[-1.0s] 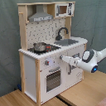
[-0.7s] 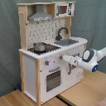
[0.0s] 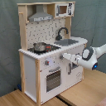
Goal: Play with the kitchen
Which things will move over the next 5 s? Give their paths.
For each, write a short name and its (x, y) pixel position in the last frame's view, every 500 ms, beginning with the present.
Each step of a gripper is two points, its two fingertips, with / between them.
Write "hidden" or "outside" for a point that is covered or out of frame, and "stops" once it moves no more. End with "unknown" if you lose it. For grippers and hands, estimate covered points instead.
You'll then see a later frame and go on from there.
white robot gripper: (62, 54)/(68, 54) (61, 56)/(67, 56) (60, 56)/(66, 56) (59, 57)/(65, 57) (59, 57)/(65, 57) (59, 57)/(65, 57) (60, 58)/(65, 57) (60, 59)/(65, 56) stops

